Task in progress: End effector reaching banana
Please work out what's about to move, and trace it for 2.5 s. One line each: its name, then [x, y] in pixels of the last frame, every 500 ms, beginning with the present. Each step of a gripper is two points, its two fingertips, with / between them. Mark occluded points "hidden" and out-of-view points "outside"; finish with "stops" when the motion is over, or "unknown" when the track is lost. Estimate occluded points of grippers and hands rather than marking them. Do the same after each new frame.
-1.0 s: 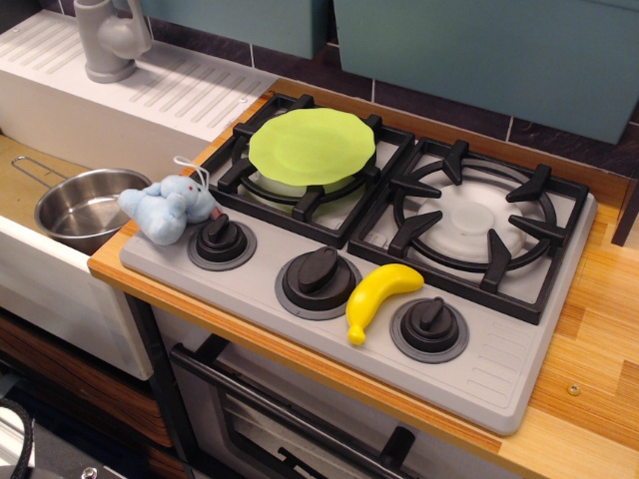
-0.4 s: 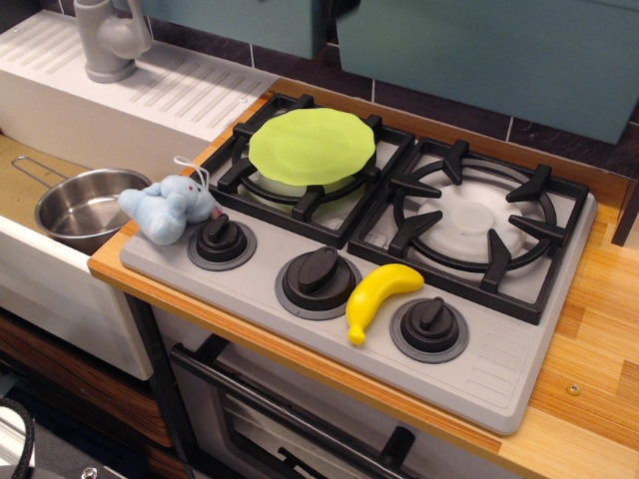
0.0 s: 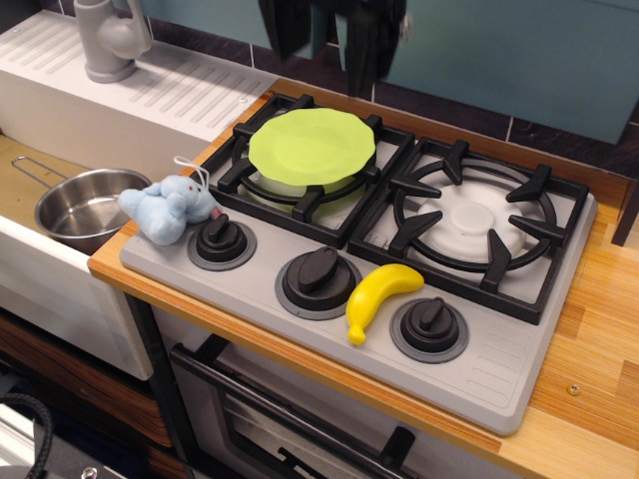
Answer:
black robot gripper: [284, 58]/[358, 94] [278, 147]/[352, 195] [286, 211]/[357, 260] [309, 245]/[382, 298] [311, 287]/[385, 341] [313, 321]/[387, 375]

